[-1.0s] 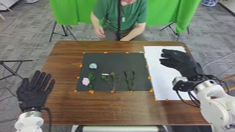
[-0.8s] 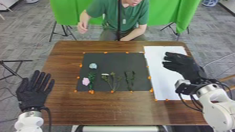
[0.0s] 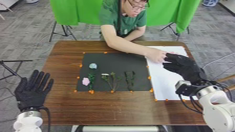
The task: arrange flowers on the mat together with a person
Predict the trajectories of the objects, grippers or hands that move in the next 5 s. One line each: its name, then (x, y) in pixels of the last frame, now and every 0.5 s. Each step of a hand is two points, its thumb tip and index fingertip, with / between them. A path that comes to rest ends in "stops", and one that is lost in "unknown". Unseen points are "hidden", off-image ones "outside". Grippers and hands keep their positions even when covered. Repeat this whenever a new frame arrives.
pale blue flower: (161, 61) (125, 65) (117, 73) (117, 75) stops
dark gray flower: hidden hidden hidden hidden hidden (184, 59) (184, 59) (183, 60) (175, 61) (155, 62) (130, 64)
left robot hand: (24, 78)/(36, 70) (23, 78)/(35, 70) (23, 78)/(35, 70) (23, 78)/(35, 70) (23, 78)/(35, 71) (25, 78)/(36, 71) (26, 78)/(38, 71) (27, 78)/(39, 71) (29, 78)/(40, 71) (29, 78)/(41, 71) (31, 77)/(43, 71)
right robot hand: (163, 67)/(166, 55) (163, 67)/(166, 55) (163, 68)/(165, 55) (164, 66)/(166, 54) (171, 58)/(172, 49) (173, 54)/(179, 43) (178, 55)/(184, 46) (180, 60)/(184, 54) (174, 64)/(175, 58) (156, 65)/(154, 58) (132, 66)/(129, 60)
human hand on the left: (160, 62)/(164, 60) (124, 67)/(128, 66) (112, 64)/(116, 65) (103, 30)/(102, 35) (119, 36)/(118, 40) (117, 34)/(117, 38) stops

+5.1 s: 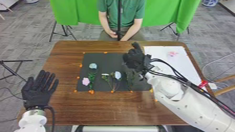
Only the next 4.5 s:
dark gray flower: (125, 64) (127, 71) (129, 74) stops
pink flower with long petals: (172, 54) (172, 54) (172, 54) (172, 54) (172, 54) (172, 54) (172, 54) (150, 67) (140, 76) (138, 77)
left robot hand: (31, 77)/(43, 71) (31, 78)/(43, 71) (30, 78)/(42, 72) (27, 78)/(39, 72) (24, 78)/(36, 71) (23, 78)/(35, 70) stops
right robot hand: (127, 66)/(124, 60) (130, 73)/(126, 67) (131, 76)/(128, 70) (149, 65)/(147, 58) (167, 54)/(166, 45) (174, 54)/(175, 43) (174, 62)/(178, 48) (175, 62)/(179, 49) (172, 62)/(175, 49) (167, 62)/(170, 49)
human hand on the left: (116, 33)/(117, 36) (116, 33)/(117, 36) (116, 33)/(117, 36) (124, 28)/(126, 31) (133, 22)/(135, 27) (149, 34)/(152, 36) (171, 56)/(175, 55) (148, 69)/(152, 68) (147, 58)/(151, 59) (159, 32)/(163, 36)

